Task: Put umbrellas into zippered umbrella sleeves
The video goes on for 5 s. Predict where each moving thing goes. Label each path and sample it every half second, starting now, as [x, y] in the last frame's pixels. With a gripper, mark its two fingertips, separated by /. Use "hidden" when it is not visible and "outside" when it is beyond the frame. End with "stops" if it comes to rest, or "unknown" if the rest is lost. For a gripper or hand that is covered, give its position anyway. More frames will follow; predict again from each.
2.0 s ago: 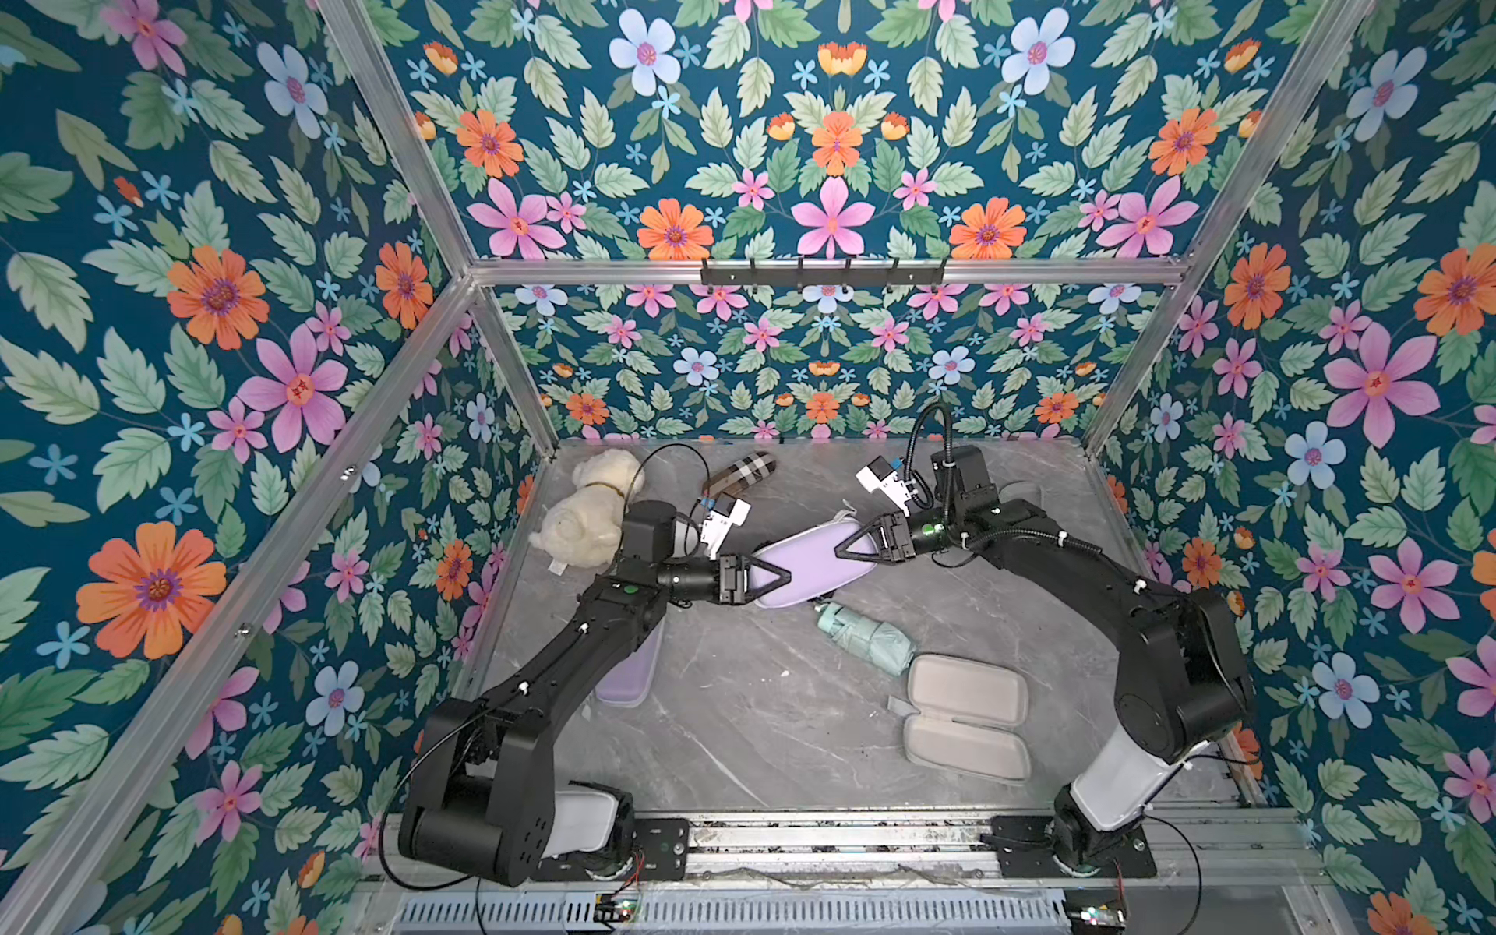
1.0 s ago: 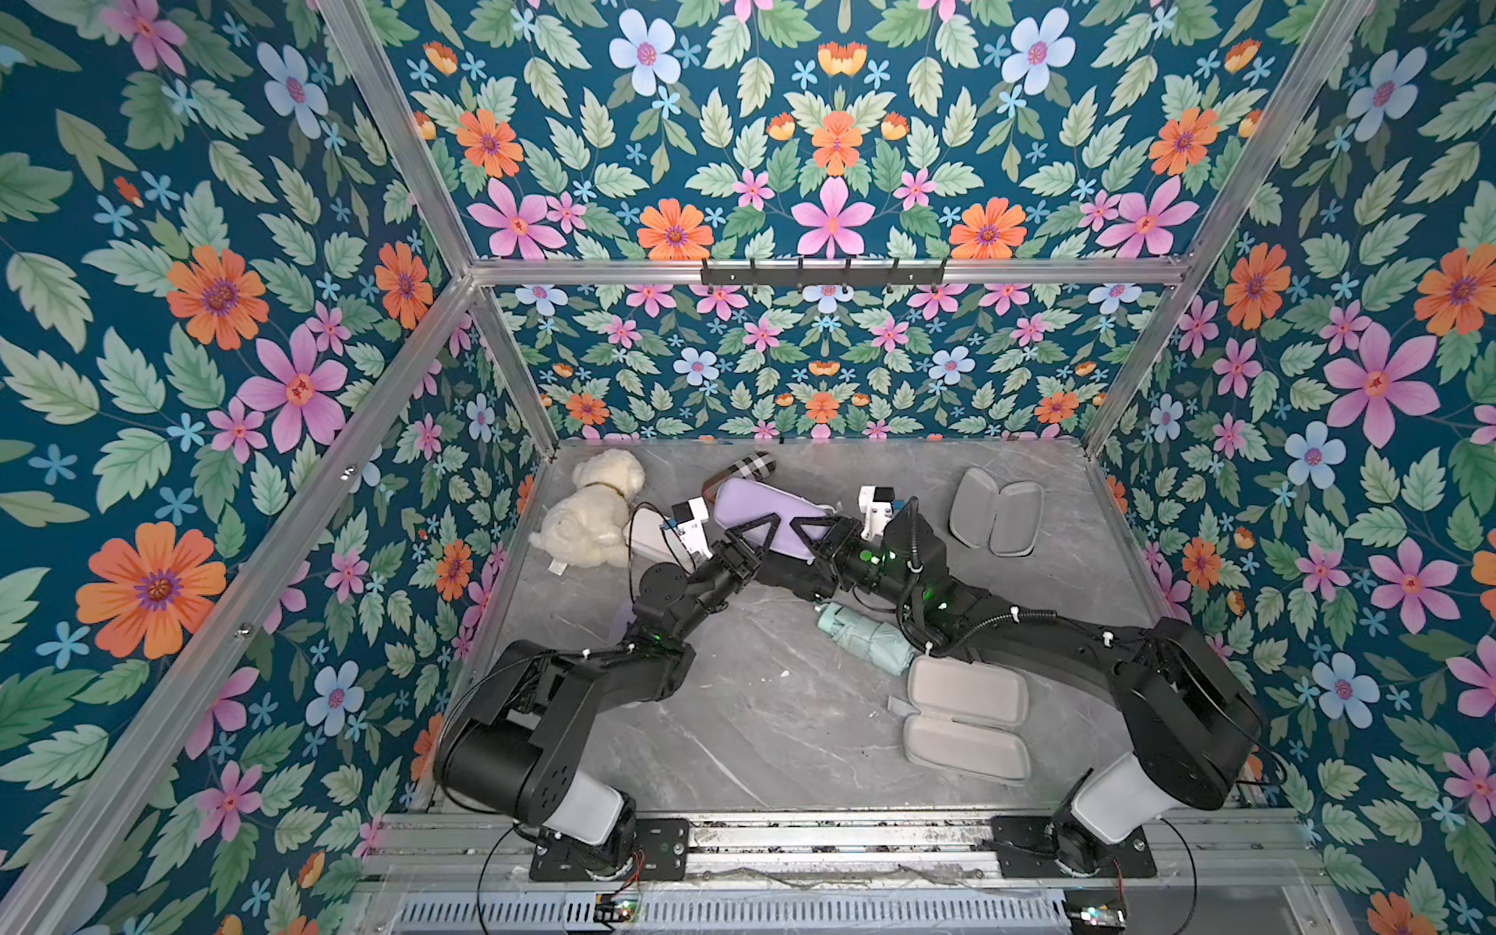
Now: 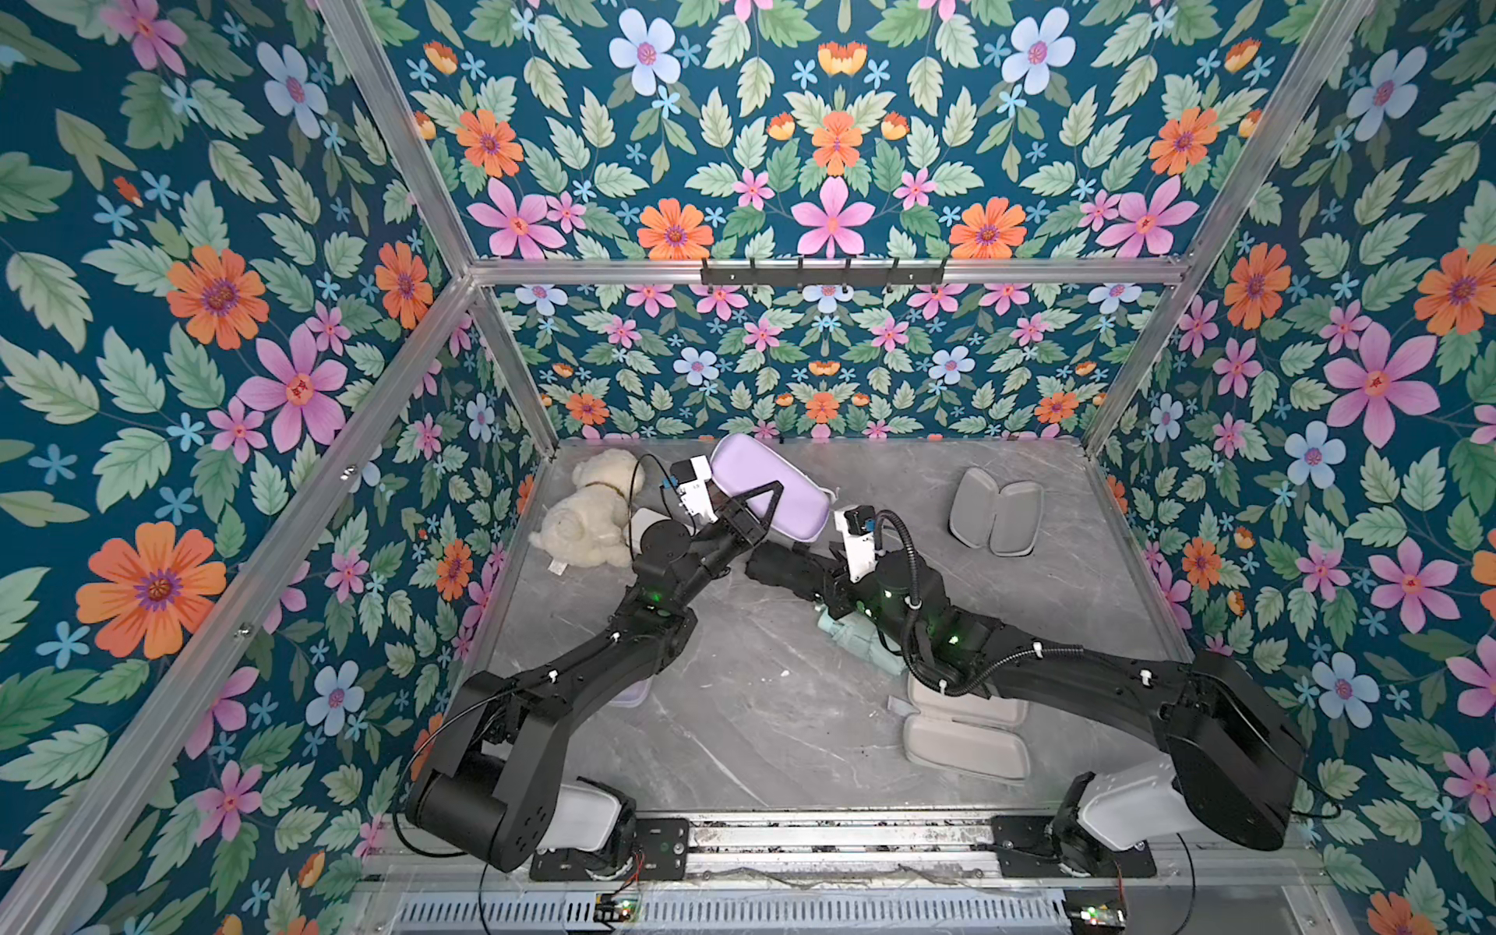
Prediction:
lavender zippered sleeve: [771, 486] [774, 486] [778, 498] [785, 526] [795, 561] [799, 577] [740, 624] [689, 646] [706, 647] stops
mint green zippered sleeve with grey lining: [965, 718] [965, 718] [965, 718] [965, 718] [965, 718] [965, 718] [965, 718] [965, 718] [965, 718] [958, 720] [923, 732]
robot's left gripper: [772, 488]/[777, 484] [775, 489]/[780, 485] [776, 497]/[782, 492] [791, 515]/[798, 512] [790, 570]/[798, 568] [802, 579]/[812, 577] [654, 537]/[684, 521] [631, 528]/[677, 505] [685, 532]/[723, 518] [703, 540]/[740, 529] [700, 551]/[737, 538]
robot's right gripper: [808, 555]/[829, 546] [803, 539]/[811, 535] [828, 541]/[829, 541] [844, 543]/[844, 542] [845, 568]/[871, 555] [811, 595]/[816, 593] [738, 644]/[741, 646] [711, 628]/[735, 642] [880, 675]/[913, 671] [907, 775]/[938, 760] [856, 725]/[857, 725]

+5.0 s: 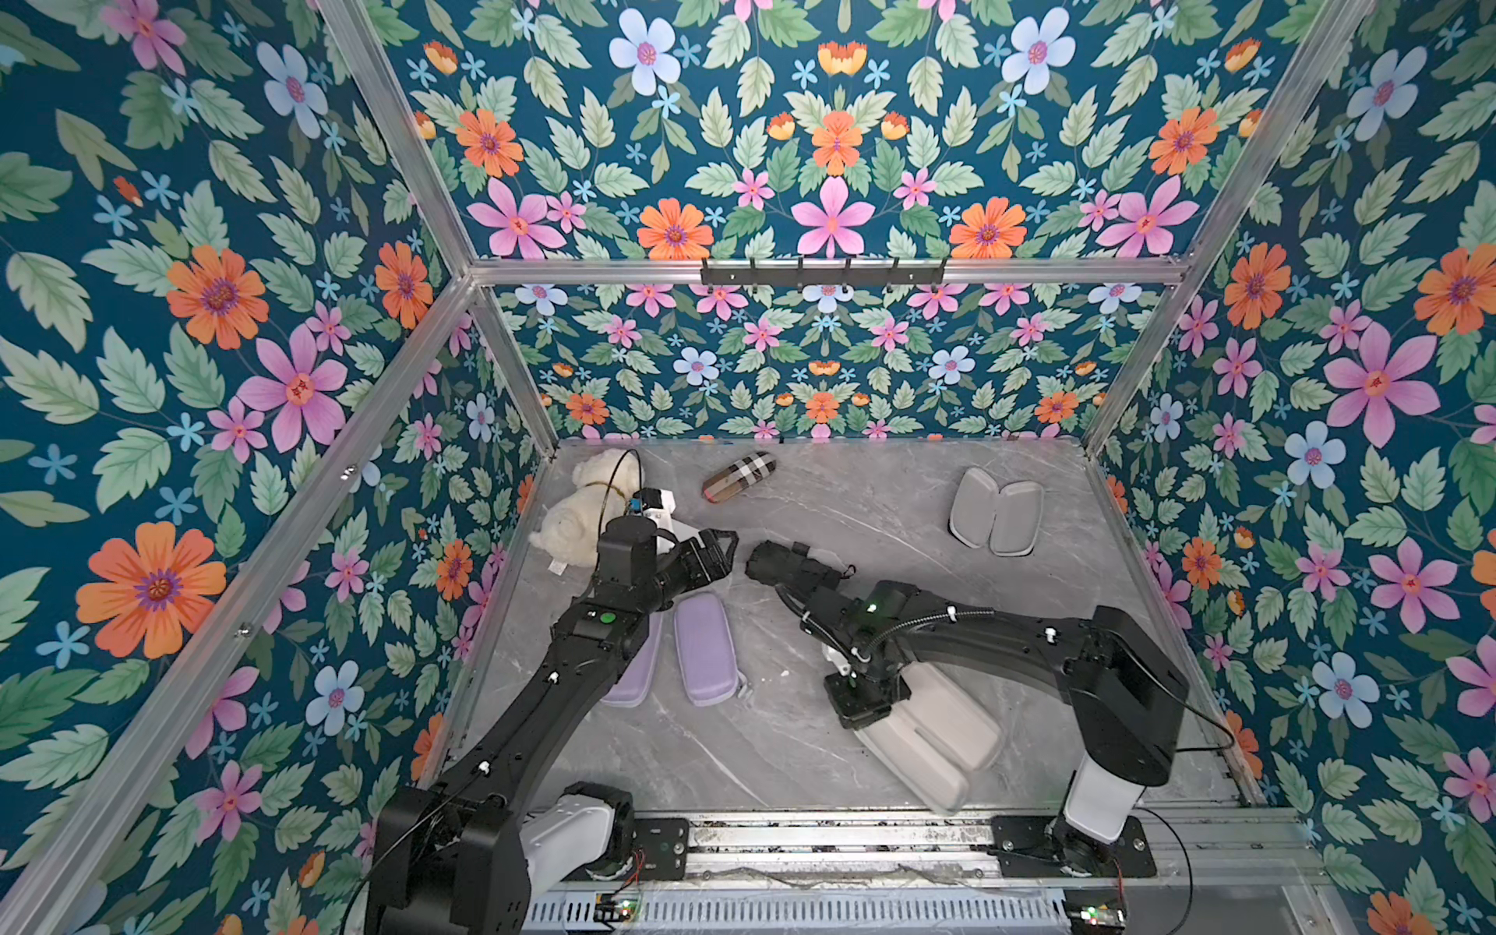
mint green zippered sleeve with grey lining: [923, 732] [834, 687] [819, 676] [824, 676] [827, 677] [827, 683] [825, 690] [844, 673] [858, 675] stops
mint green folded umbrella: [865, 636] [865, 636] [865, 636] [866, 636] [874, 640] [895, 650] [895, 650] [897, 625] [843, 665] [833, 687] [836, 697]
robot's left gripper: [700, 551]/[737, 538] [705, 607]/[742, 592] [747, 668]/[783, 656] [763, 674]/[785, 668] [771, 671]/[781, 668] [775, 673]/[780, 671] [771, 682]/[773, 681] [790, 667]/[790, 667] [802, 669]/[802, 669] stops
robot's right gripper: [856, 725]/[857, 725] [773, 629]/[802, 634] [864, 638]/[903, 630] [865, 657]/[894, 648] [900, 664]/[905, 663] [893, 667]/[935, 663] [889, 671]/[912, 664] [901, 629]/[921, 628] [824, 687]/[842, 693] [825, 701]/[843, 708] [830, 721]/[846, 729]

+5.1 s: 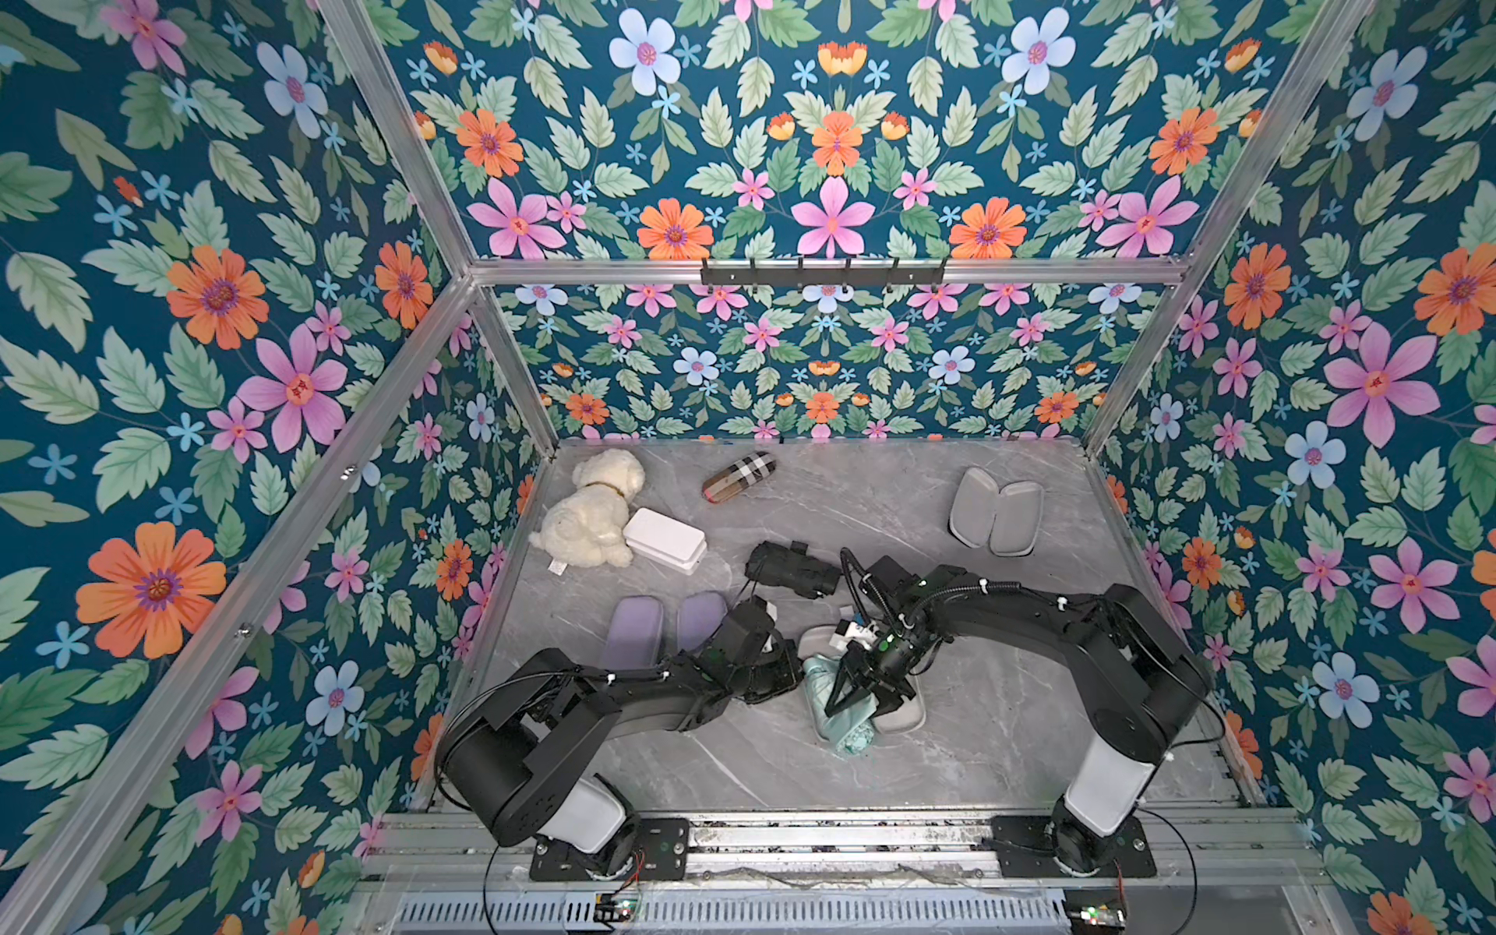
mint green zippered sleeve with grey lining: [860, 678] [861, 669] [862, 668] [864, 665] [864, 664] [856, 675] [841, 682] [839, 685] [839, 687] [831, 679] [820, 662]
robot's right gripper: [829, 712]/[845, 720] [829, 692]/[845, 699] [833, 685]/[850, 686] [844, 668]/[878, 672] [873, 631]/[906, 646] [869, 635]/[897, 651] [818, 656]/[845, 670] [818, 650]/[839, 667] [863, 676]/[887, 690] [836, 681]/[849, 690] [863, 663]/[887, 667]

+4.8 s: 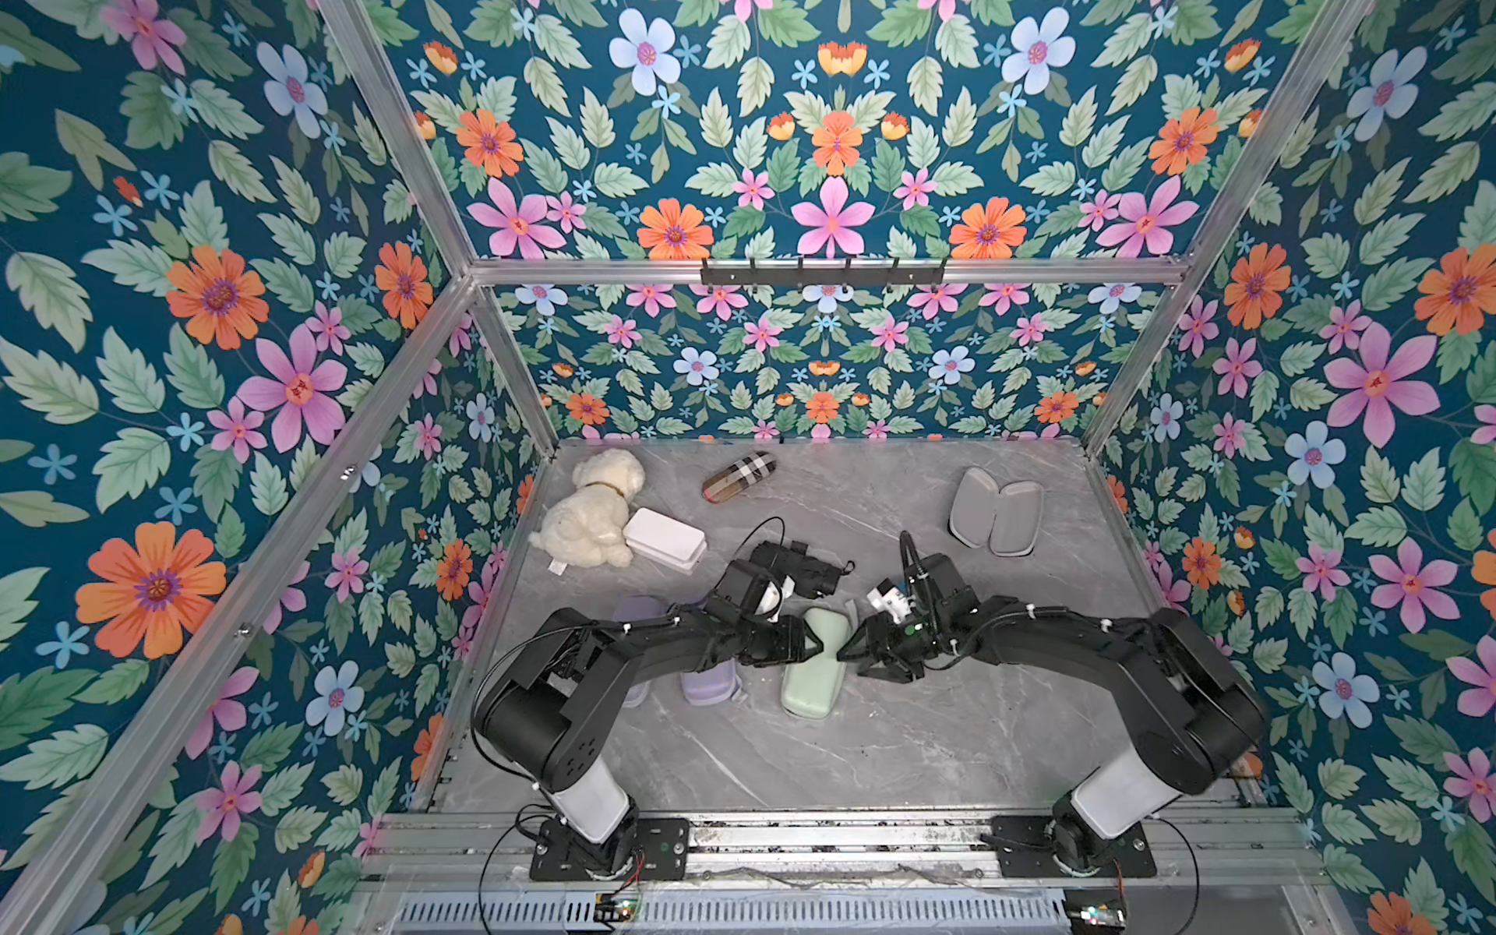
robot's right gripper: [838, 658]/[856, 671] [882, 673]/[894, 667] [864, 670]/[876, 658] [853, 658]/[861, 648] [855, 662]/[855, 661] [839, 713]/[839, 713] [863, 707]/[867, 702] [845, 689]/[858, 673] [834, 662]/[837, 658] [848, 644]/[848, 644] [840, 674]/[840, 673]

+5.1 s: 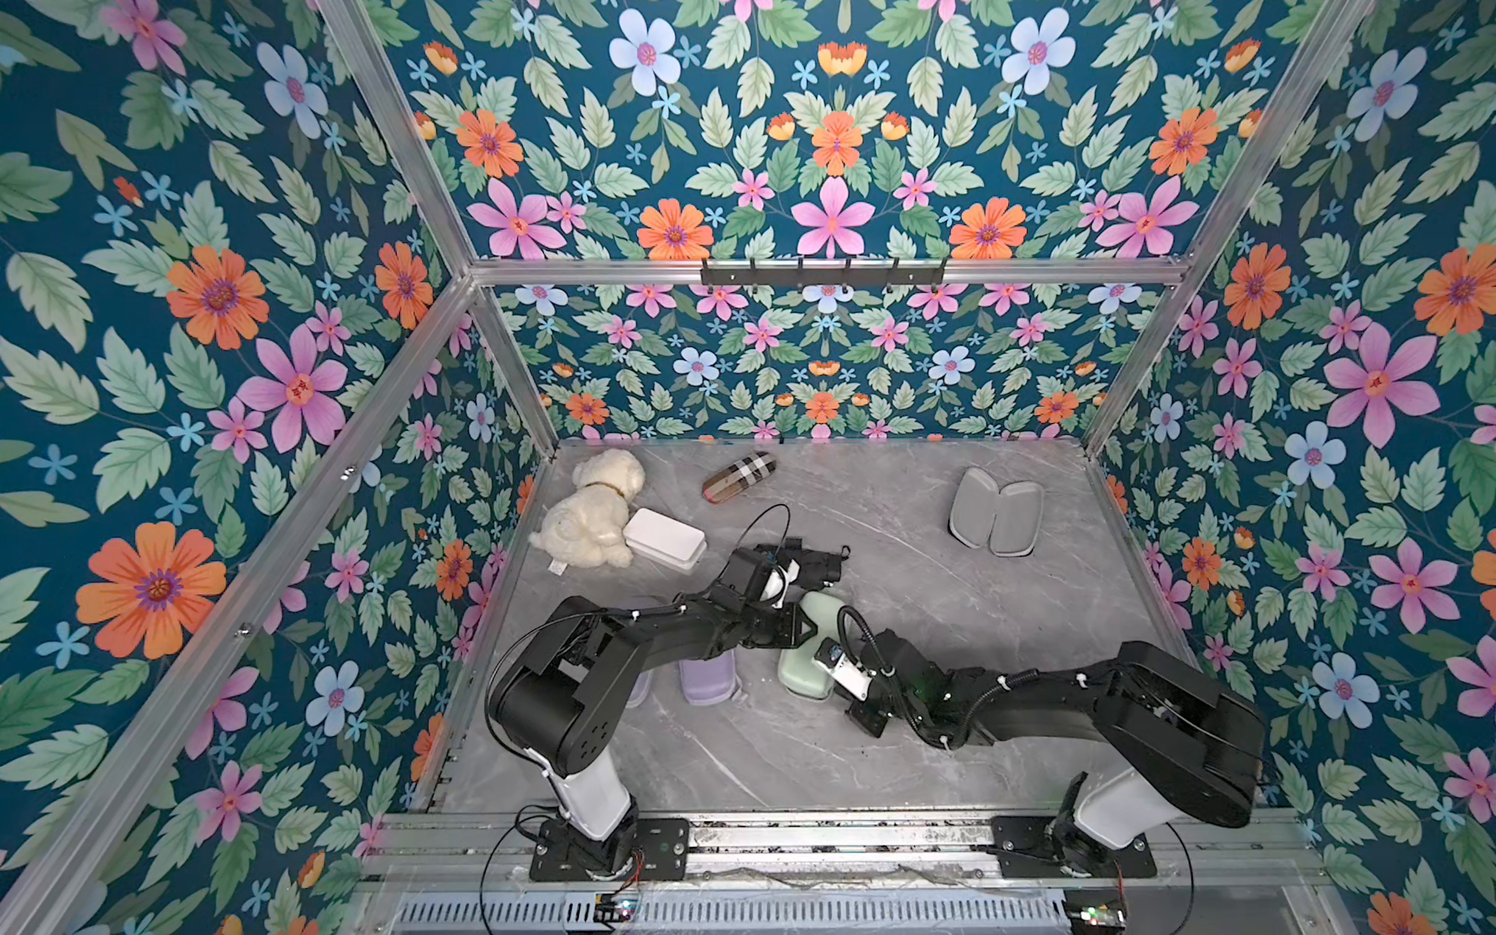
mint green zippered sleeve with grey lining: [813, 645] [804, 657] [809, 662] [808, 662] [808, 661] [816, 658] [816, 652] [815, 641] [809, 616] [809, 580] [815, 567]
robot's left gripper: [800, 637]/[810, 637] [788, 650]/[797, 647] [785, 655]/[794, 650] [774, 664]/[799, 653] [771, 688]/[790, 680] [796, 678]/[802, 675] [767, 653]/[793, 641] [783, 636]/[808, 627] [803, 615]/[814, 610] [801, 556]/[806, 554] [816, 543]/[821, 543]
robot's right gripper: [838, 691]/[838, 691] [830, 721]/[830, 720] [836, 726]/[843, 718] [842, 687]/[870, 686] [822, 670]/[851, 676] [818, 686]/[830, 688] [824, 674]/[829, 676] [828, 668]/[830, 670] [822, 664]/[831, 669] [861, 661]/[875, 652] [850, 633]/[869, 609]

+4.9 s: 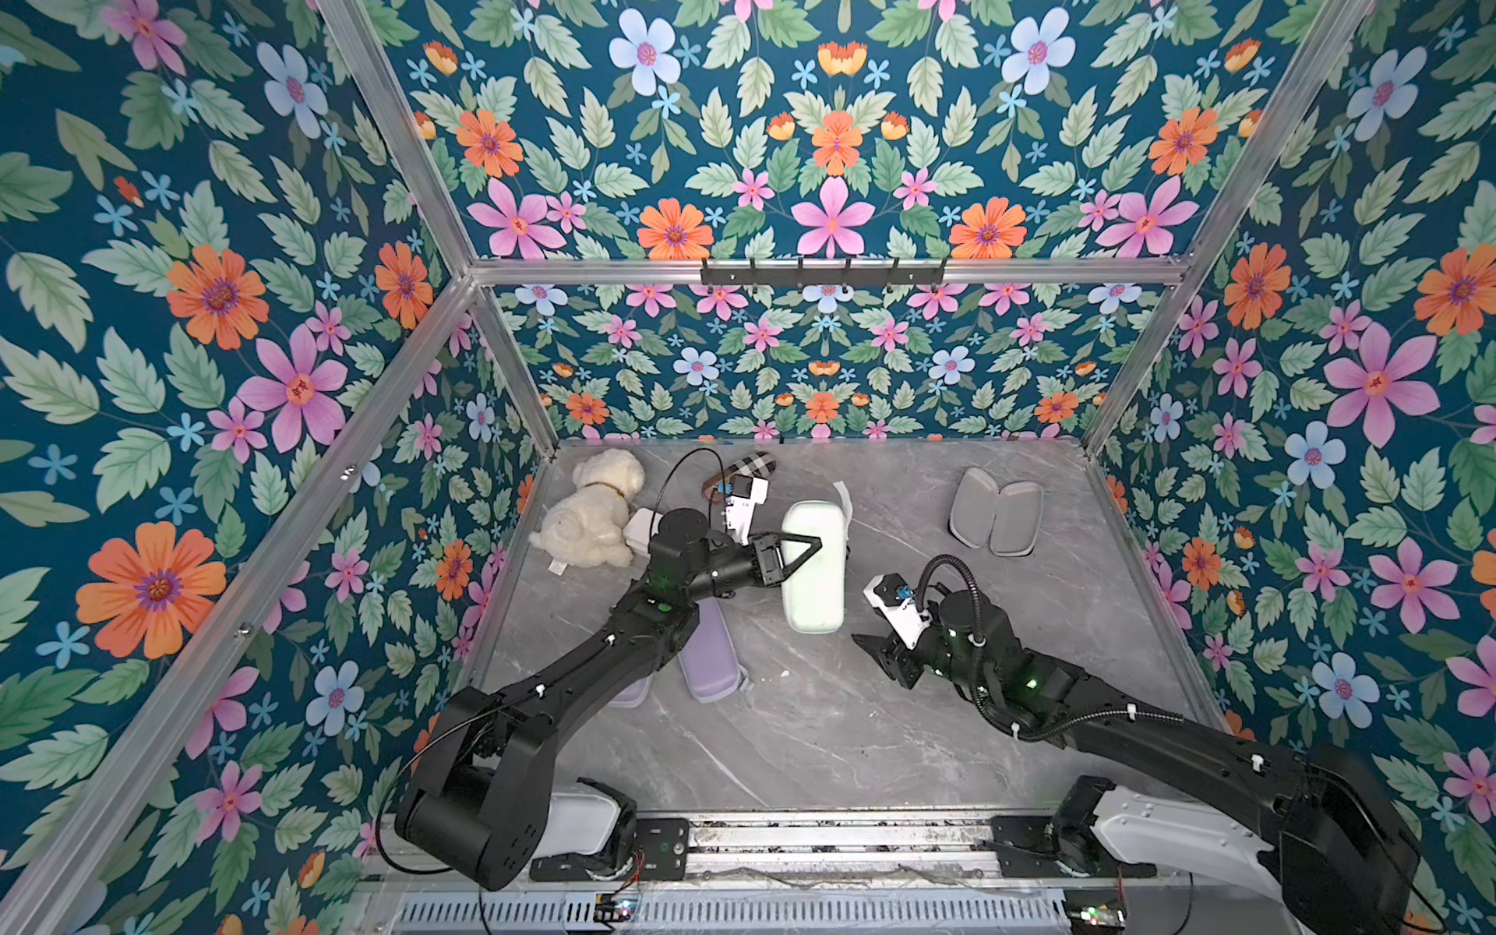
mint green zippered sleeve with grey lining: [813, 566] [818, 570] [818, 572] [815, 572] [806, 563] [805, 558] [805, 539] [803, 519] stops
robot's left gripper: [813, 542]/[818, 541] [820, 546]/[826, 546] [821, 547]/[826, 547] [820, 552]/[826, 552] [805, 537]/[811, 537] [796, 529]/[802, 526] [782, 518]/[788, 515] [790, 497]/[795, 494] stops
robot's right gripper: [853, 637]/[873, 613] [844, 624]/[857, 604] [838, 626]/[849, 610] [843, 617]/[844, 616] [832, 643]/[833, 642] [798, 649]/[798, 648] [808, 612]/[829, 598] [848, 616]/[868, 604] [830, 596]/[850, 583] [831, 583]/[833, 582] [794, 585]/[795, 584]

